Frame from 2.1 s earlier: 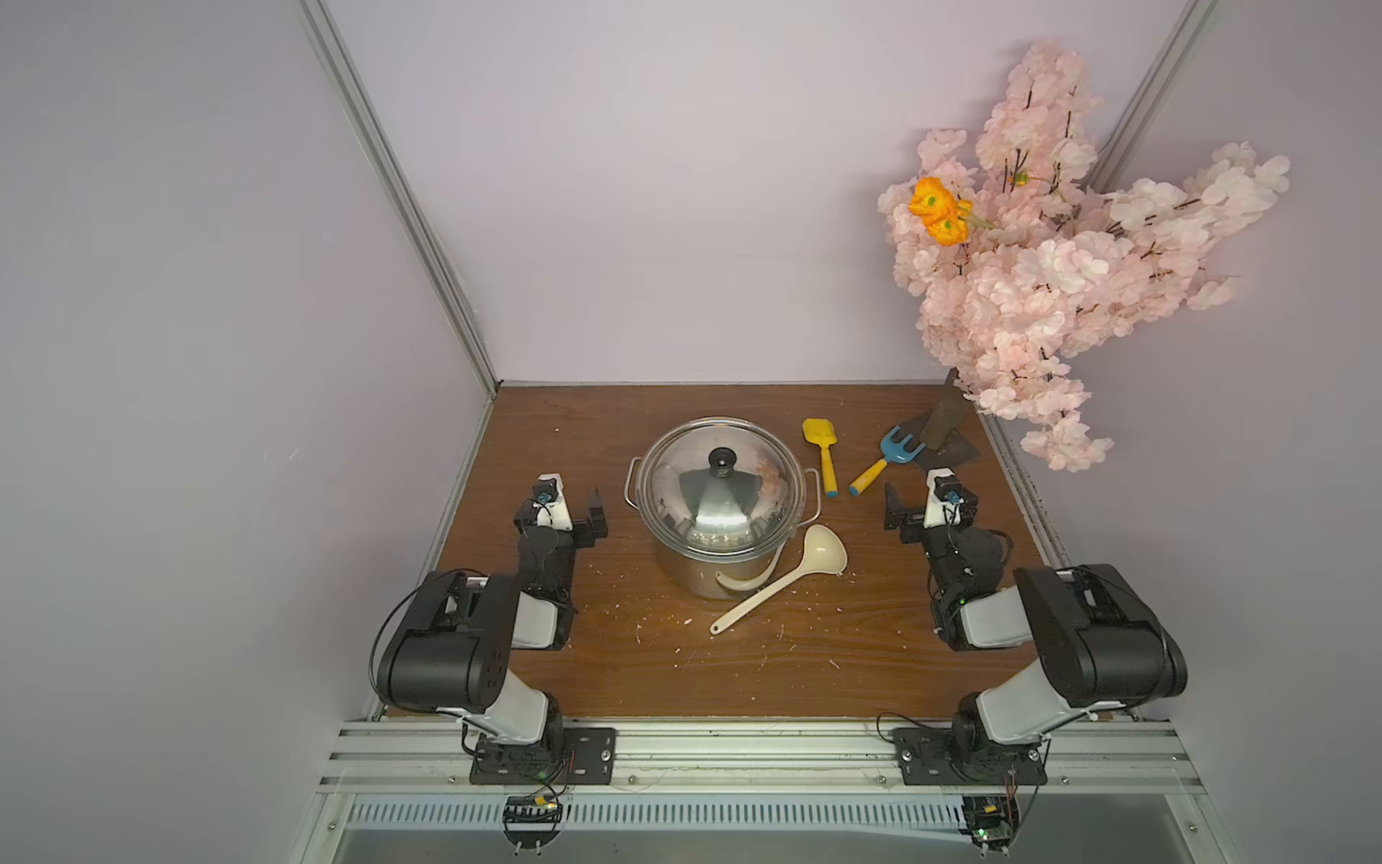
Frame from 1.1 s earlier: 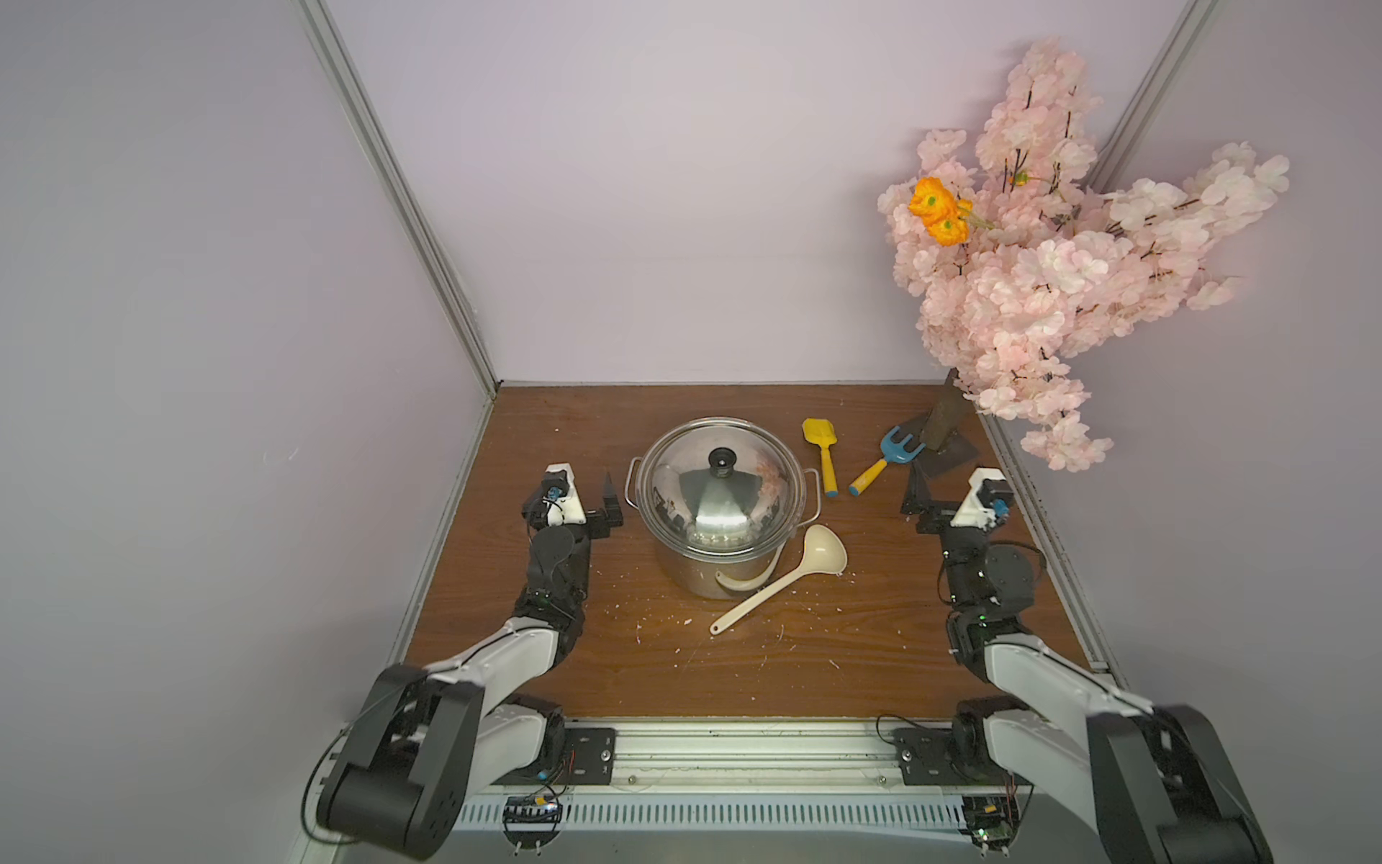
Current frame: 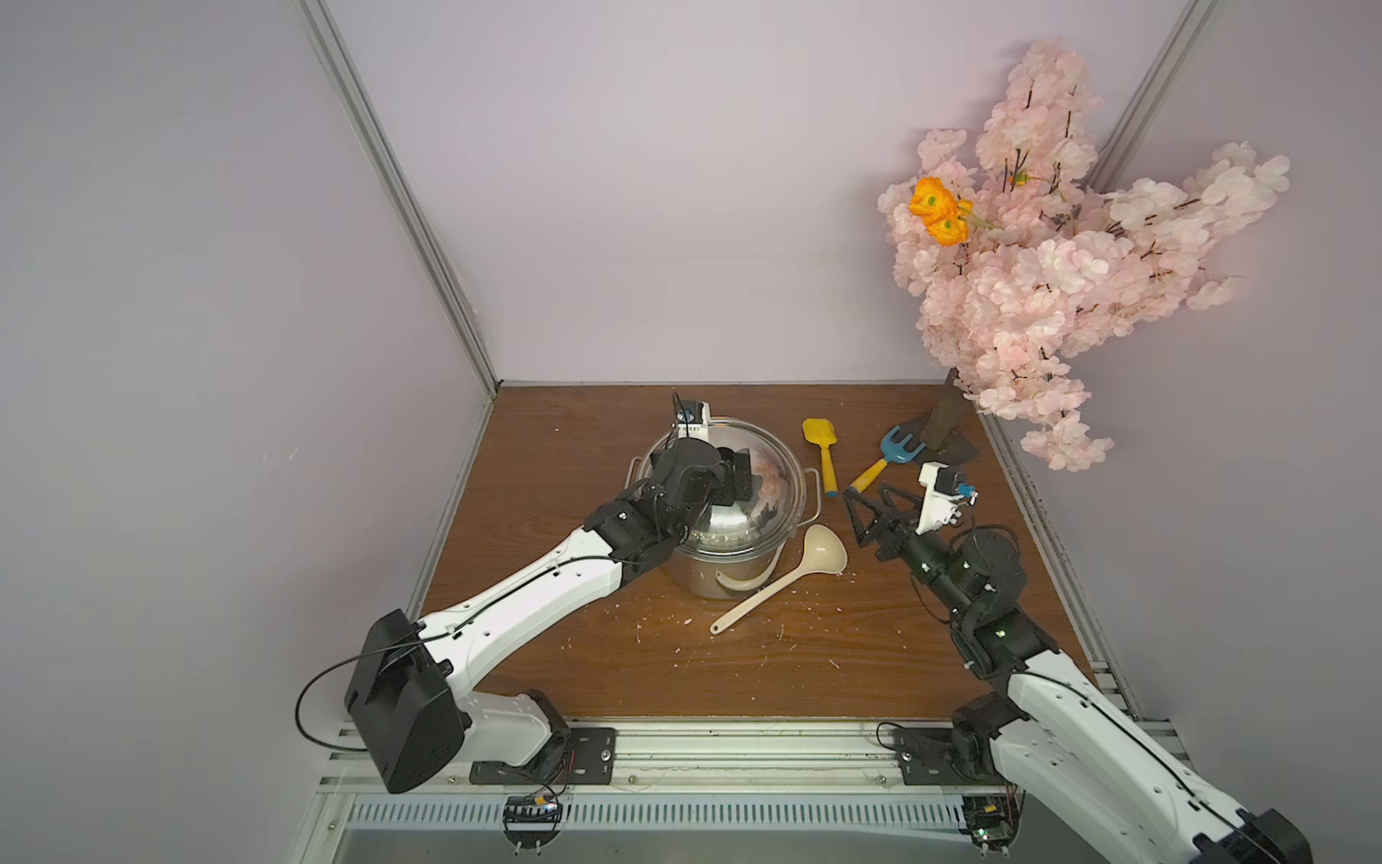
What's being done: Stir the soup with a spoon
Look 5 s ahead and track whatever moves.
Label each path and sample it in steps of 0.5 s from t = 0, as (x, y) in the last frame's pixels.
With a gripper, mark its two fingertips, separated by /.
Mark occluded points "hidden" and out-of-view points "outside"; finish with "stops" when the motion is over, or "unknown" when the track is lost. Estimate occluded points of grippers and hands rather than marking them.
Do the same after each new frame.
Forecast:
steel pot lid with black knob: (721, 486) (721, 486) (718, 482) (686, 448) (599, 442) (554, 465) (557, 489) (559, 508) stops
left gripper: (691, 456)/(749, 449) (704, 458)/(743, 456) (706, 456)/(732, 454) (673, 422)/(698, 419) (581, 413)/(607, 413) (535, 437)/(562, 437) (538, 464)/(566, 464) (543, 492)/(575, 492) (558, 524)/(602, 520) (583, 559)/(634, 554) (648, 613)/(684, 613)
right gripper: (844, 490)/(885, 486) (831, 495)/(870, 488) (831, 495)/(870, 488) (834, 497)/(873, 491) (830, 513)/(868, 508) (821, 535)/(856, 531) (810, 556)/(844, 552) (801, 573)/(833, 569) (799, 578)/(828, 572) (796, 582)/(824, 576) (790, 588)/(821, 583)

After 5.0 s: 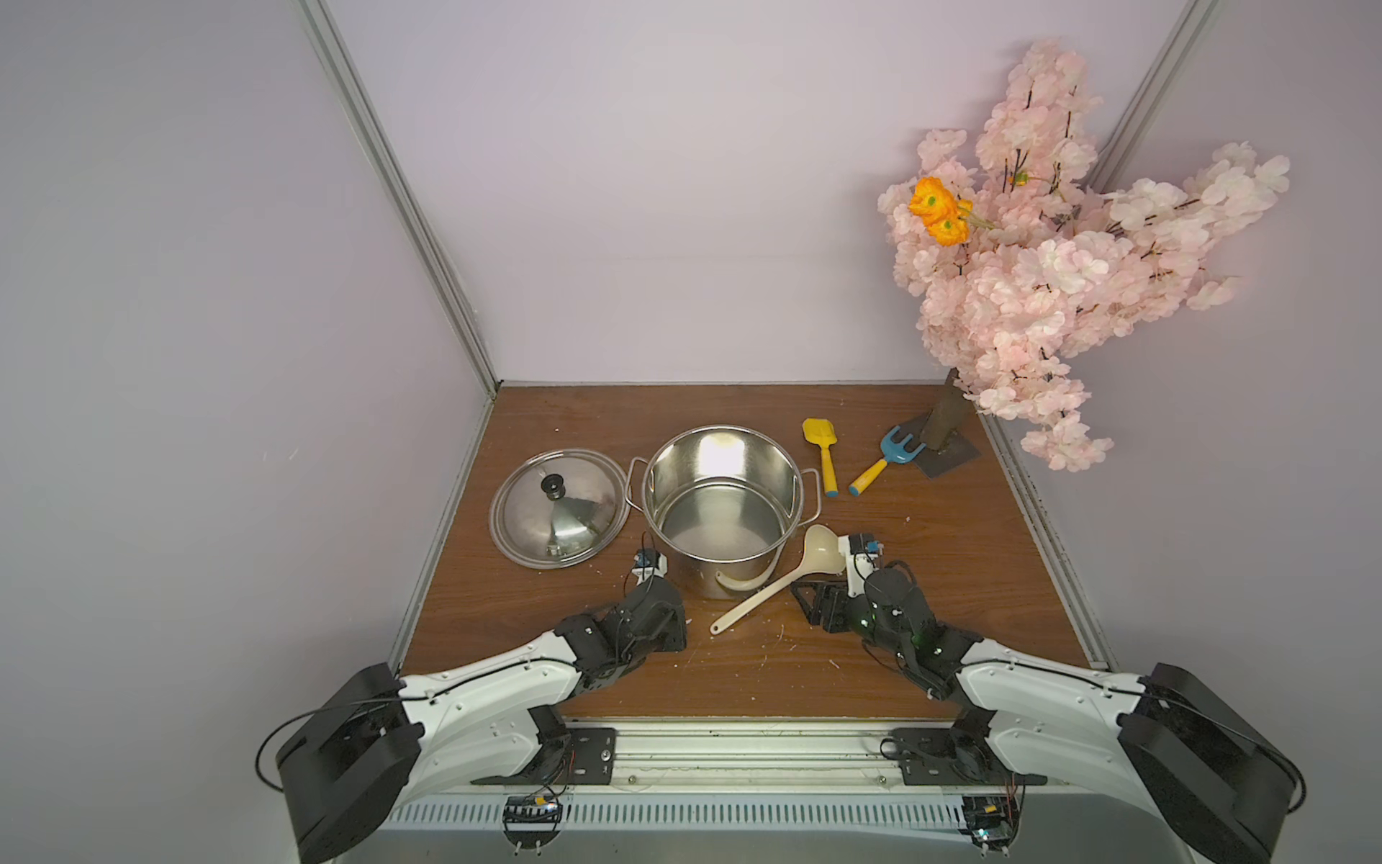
stainless steel pot: (723, 510) (730, 505) (732, 504) (734, 503) (734, 503) (728, 503) (697, 499) stops
cream plastic ladle: (795, 572) (795, 572) (805, 581) (813, 587) (810, 584) (807, 580) (801, 577) (809, 537) (816, 497) (760, 460) (758, 451)
left gripper: (648, 613)/(685, 613) (682, 611)/(708, 624) (730, 629)/(749, 649) (767, 643)/(780, 665) (757, 638)/(773, 642) (747, 636)/(764, 625) (736, 639)/(754, 629) (757, 610)/(787, 618) (777, 581)/(821, 607) (771, 488)/(803, 486) (771, 486)/(795, 484)
right gripper: (790, 588)/(821, 583) (790, 588)/(821, 583) (793, 592)/(821, 590) (793, 599)/(819, 597) (784, 612)/(810, 604) (781, 621)/(805, 609) (801, 613)/(814, 611) (809, 581)/(822, 578) (816, 549)/(829, 544) (782, 527)/(788, 514) (777, 518)/(784, 503)

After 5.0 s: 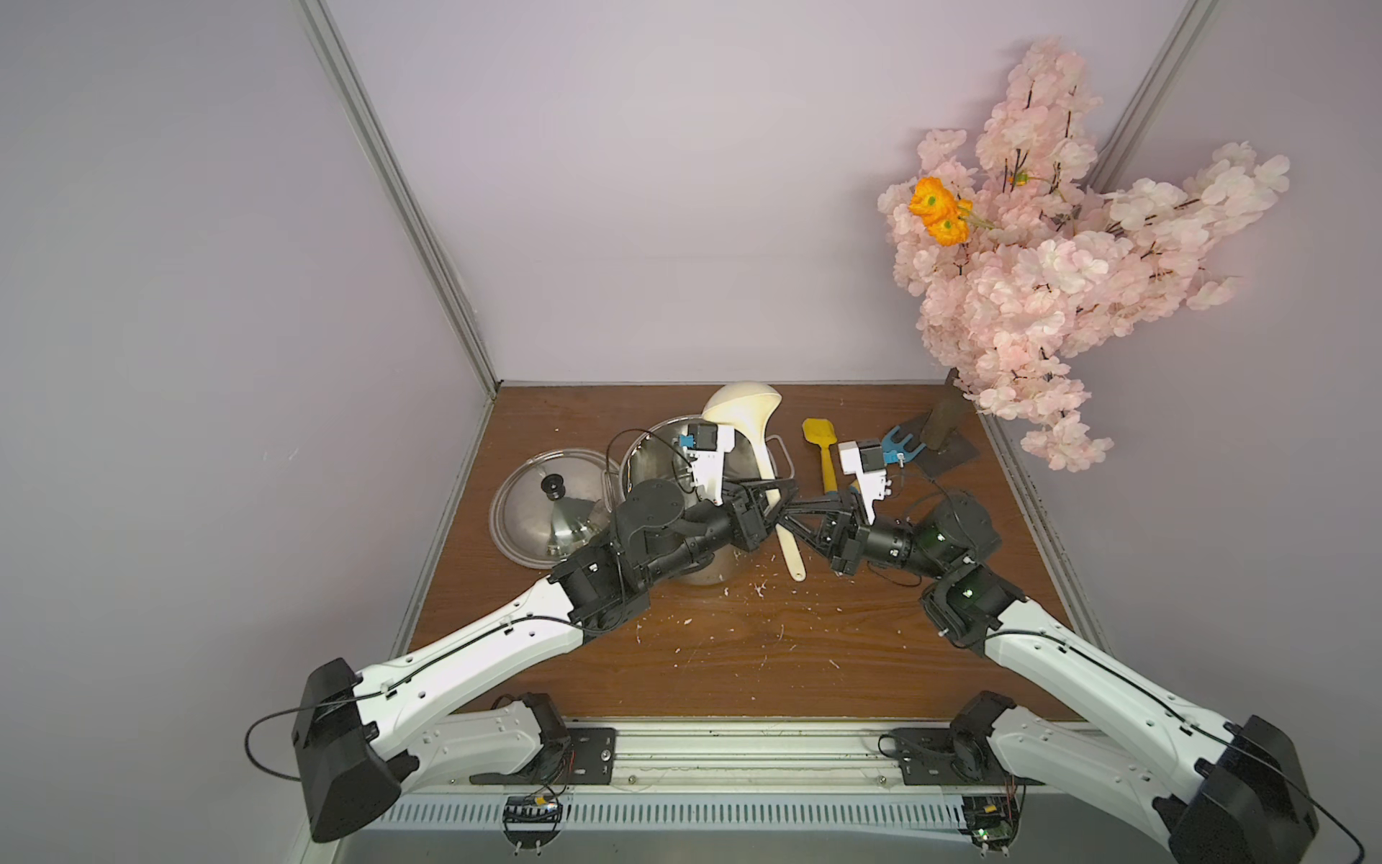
cream plastic ladle: (758, 451) (756, 451) (724, 449) (698, 450) (692, 452) (689, 454) (689, 441) (704, 419) (725, 425) (723, 465) (704, 498)
left gripper: (771, 486)/(795, 484) (765, 486)/(787, 482) (744, 479)/(762, 474) (723, 475)/(742, 471) (721, 473)/(740, 471) (719, 473)/(739, 473) (708, 462)/(736, 460) (642, 460)/(669, 465) (603, 470)/(626, 482) (606, 486)/(622, 500) (608, 481)/(623, 499)
right gripper: (777, 518)/(784, 503) (786, 535)/(791, 514) (782, 562)/(786, 539) (763, 553)/(776, 534) (754, 537)/(767, 525) (747, 534)/(760, 527) (749, 518)/(760, 512) (755, 474)/(764, 467) (760, 454)/(768, 447) (743, 474)/(752, 465) (722, 504)/(730, 495)

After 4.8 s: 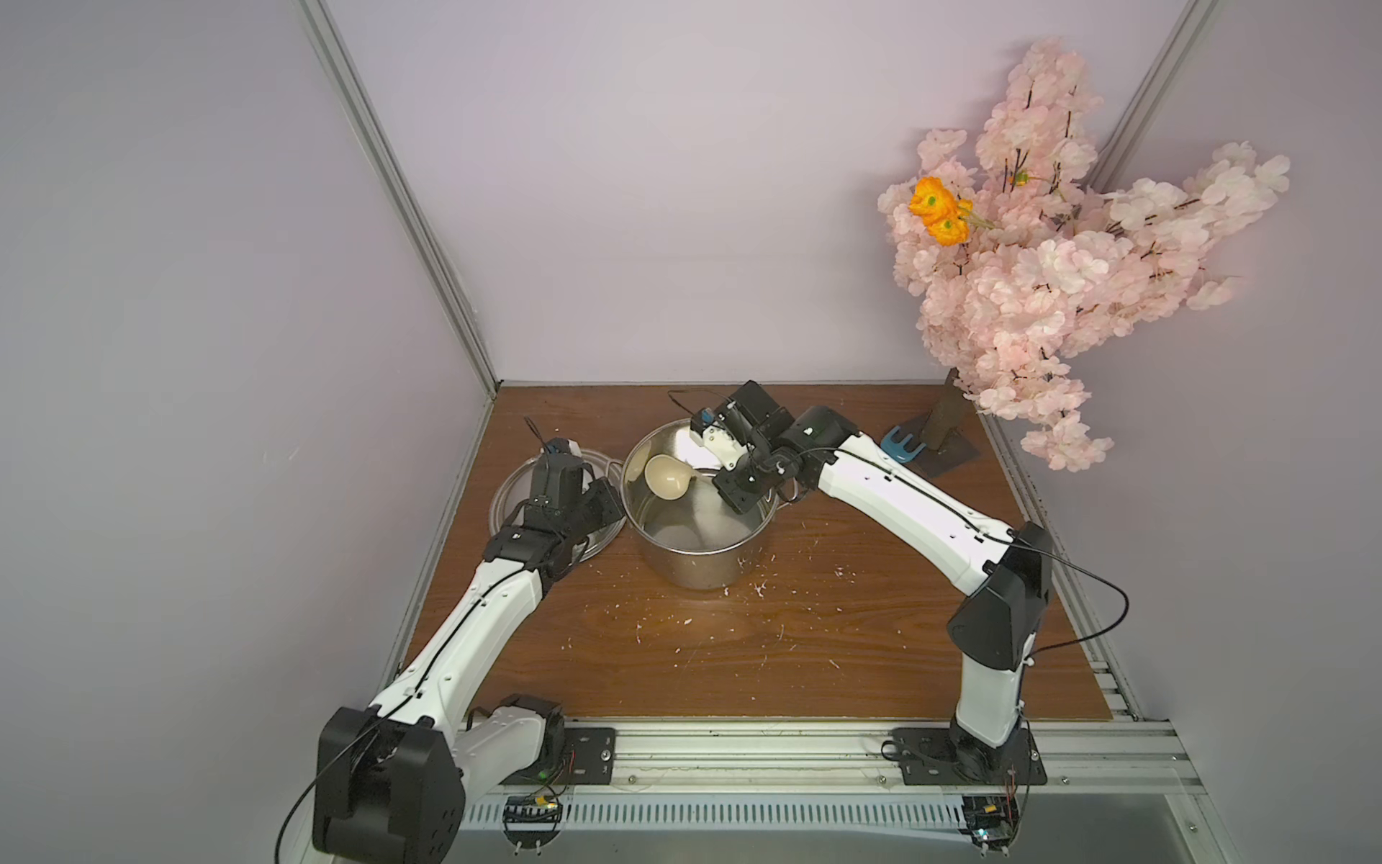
cream plastic ladle: (693, 482) (721, 523) (701, 515) (709, 511) (726, 505) (702, 494) (697, 502) (692, 511) (702, 521) (717, 512) (699, 507)
right gripper: (715, 488)/(723, 480) (732, 527)/(741, 518) (712, 519)/(720, 510) (719, 517)/(727, 508) (733, 511)/(741, 502) (709, 500)/(718, 492) (705, 509)/(714, 500) (702, 518)/(710, 509) (713, 528)/(722, 519) (730, 521)/(739, 512) (710, 514)/(719, 506)

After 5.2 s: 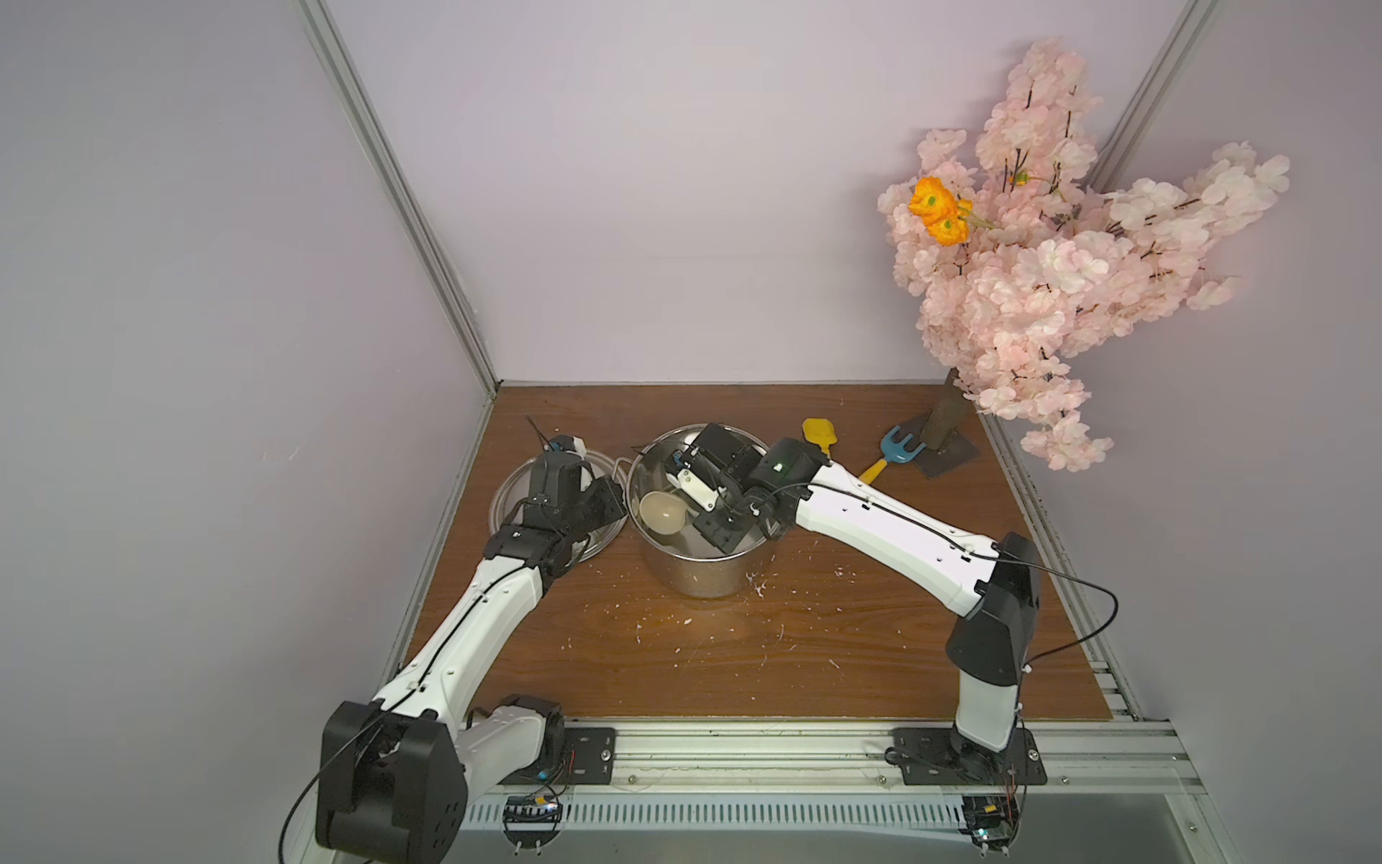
cream plastic ladle: (689, 521) (697, 527) (695, 515) (727, 518) (720, 492) (719, 508) (736, 506) (709, 512) (723, 519) (718, 503) (715, 519)
right gripper: (700, 527)/(708, 518) (708, 535)/(717, 526) (710, 521)/(719, 513) (741, 529)/(749, 520) (733, 501)/(741, 492) (729, 515)/(738, 506) (745, 514)/(754, 505) (719, 519)/(728, 510) (735, 527)/(744, 518) (731, 509)/(740, 500) (730, 525)/(738, 516)

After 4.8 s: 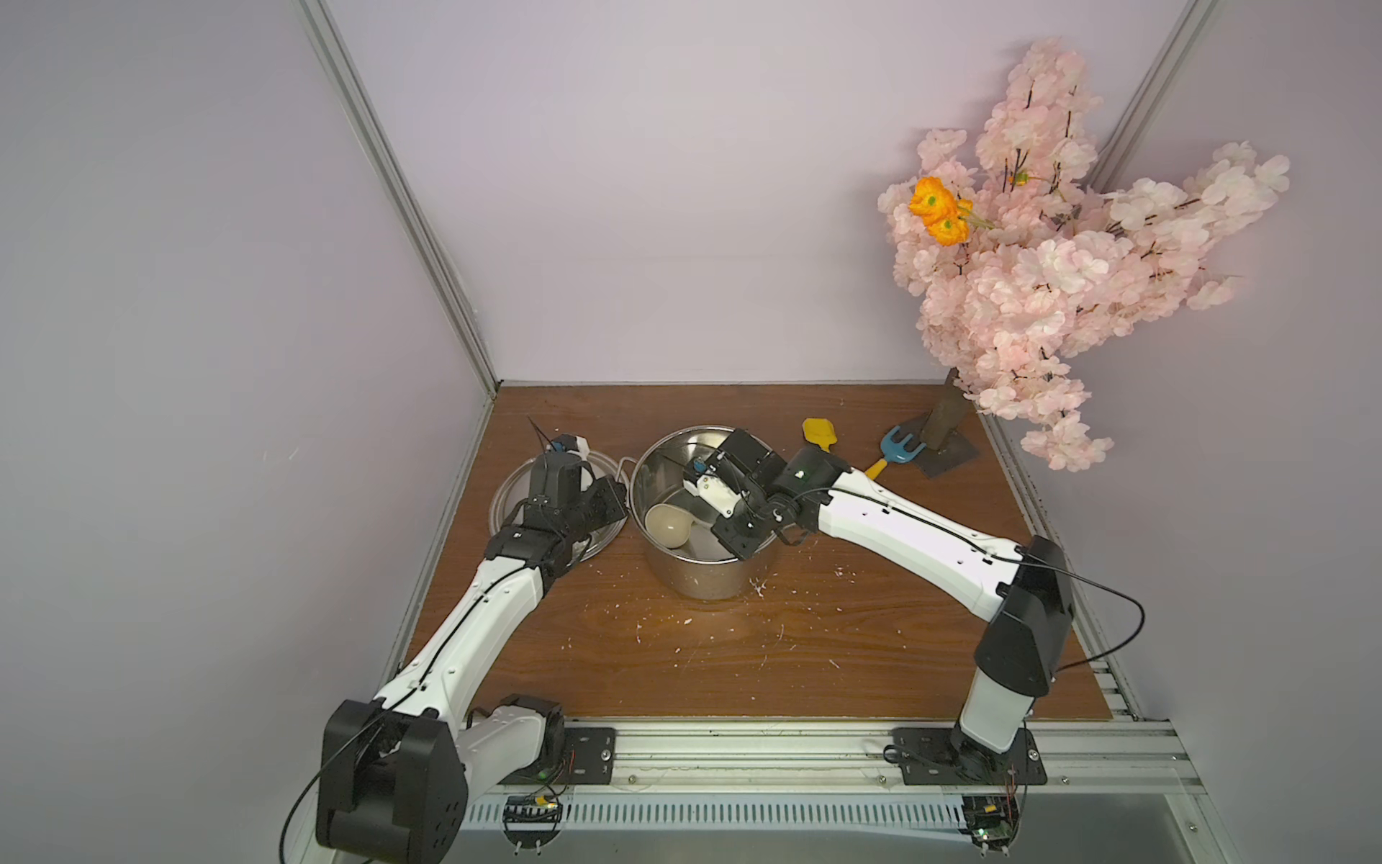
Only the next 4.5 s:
cream plastic ladle: (695, 529) (754, 499) (697, 512) (733, 489) (768, 467) (845, 457) (855, 496) (828, 536) (822, 549) (823, 553)
left gripper: (613, 480)/(626, 499) (613, 480)/(626, 499) (613, 480)/(628, 495) (615, 477)/(634, 490) (617, 474)/(639, 486) (614, 480)/(639, 489) (609, 489)/(636, 496) (607, 494)/(635, 500) (602, 493)/(631, 499) (545, 495)/(596, 490)
right gripper: (713, 534)/(721, 525) (764, 508)/(773, 499) (710, 516)/(719, 508) (760, 514)/(769, 504) (809, 511)/(818, 500) (876, 523)/(886, 513) (873, 557)/(885, 550) (843, 586)/(856, 580) (839, 580)/(861, 576) (871, 528)/(920, 533)

